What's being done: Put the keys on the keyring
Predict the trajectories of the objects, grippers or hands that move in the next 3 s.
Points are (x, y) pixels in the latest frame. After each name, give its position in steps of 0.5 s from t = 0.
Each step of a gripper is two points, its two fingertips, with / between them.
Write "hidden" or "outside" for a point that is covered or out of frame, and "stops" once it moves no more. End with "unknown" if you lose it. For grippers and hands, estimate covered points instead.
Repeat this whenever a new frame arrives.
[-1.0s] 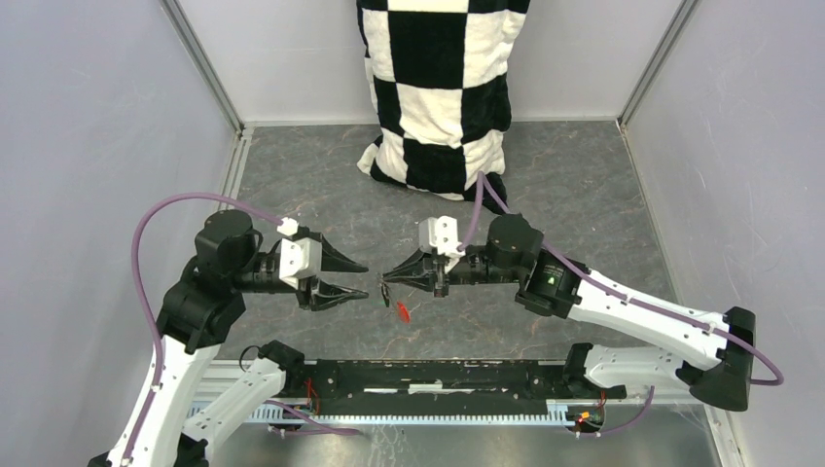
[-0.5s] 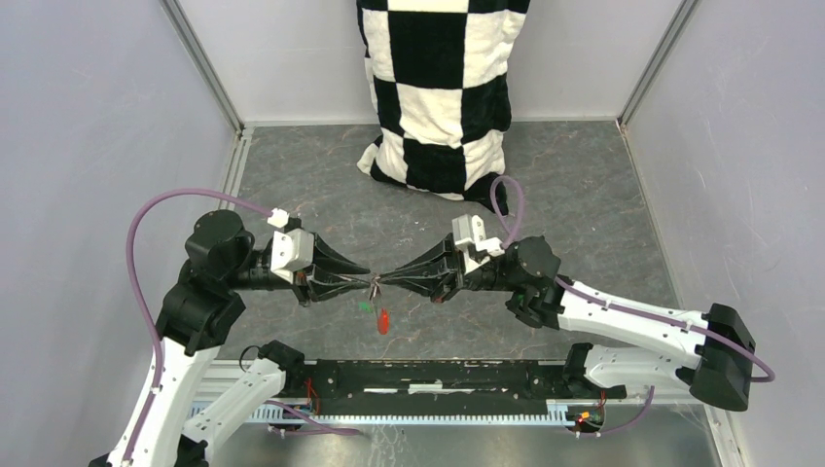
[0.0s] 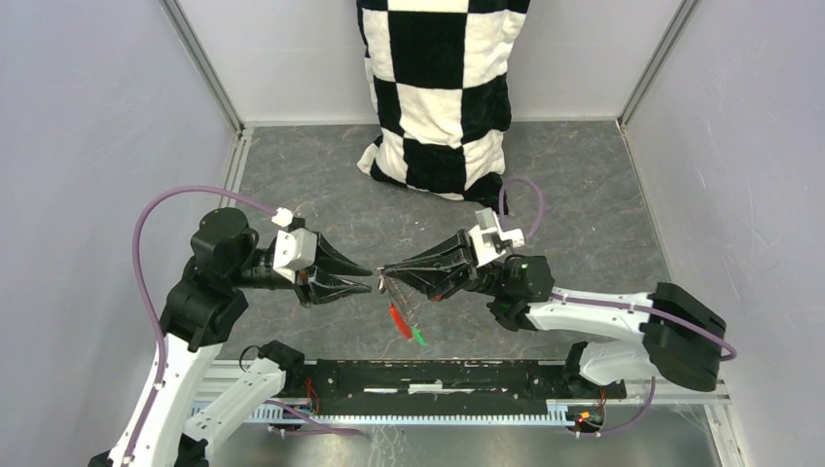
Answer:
keyring with keys and red and green tags: (400, 310) (396, 266) (354, 275) (380, 273) (407, 283) stops
robot's left gripper: (372, 275)/(372, 287) (369, 239)/(379, 280) (296, 201)/(332, 210) (283, 193)/(318, 198) (278, 196)/(313, 199) (296, 223)/(326, 226) (298, 229)/(328, 232)
robot's right gripper: (384, 267)/(384, 267) (396, 239)/(396, 239) (362, 247)/(362, 247) (399, 252)/(400, 249) (439, 235)/(463, 211) (555, 235)/(592, 239) (562, 237)/(599, 241)

